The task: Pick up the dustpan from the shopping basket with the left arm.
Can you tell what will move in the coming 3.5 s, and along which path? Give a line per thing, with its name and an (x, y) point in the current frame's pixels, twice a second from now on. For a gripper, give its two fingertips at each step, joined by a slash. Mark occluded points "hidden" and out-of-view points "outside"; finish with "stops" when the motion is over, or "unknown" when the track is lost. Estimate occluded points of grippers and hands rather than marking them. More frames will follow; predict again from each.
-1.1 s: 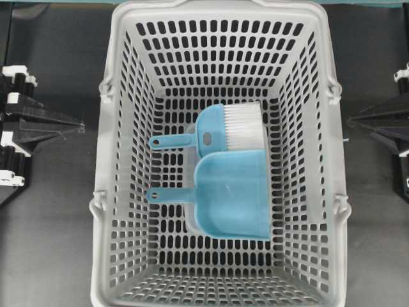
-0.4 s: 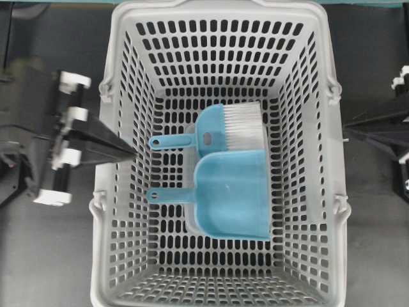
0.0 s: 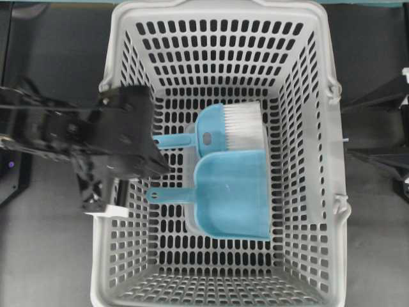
blue dustpan: (222, 195) (222, 195) (222, 195) (222, 195) (221, 195) (233, 164) (235, 161) (237, 157)
robot's left gripper: (170, 168)/(169, 173) (183, 159)/(179, 200) (183, 173)/(182, 219) (184, 181)/(183, 216) (187, 185)/(187, 203) (191, 156)/(190, 176) (193, 149)/(192, 170) (195, 149)/(194, 170)
robot's right gripper: (360, 161)/(357, 107) (367, 158)/(363, 104) (368, 159)/(364, 106) (368, 160)/(363, 107) (367, 162)/(362, 110) (367, 162)/(362, 110) (366, 163)/(361, 112) (369, 162)/(364, 111)

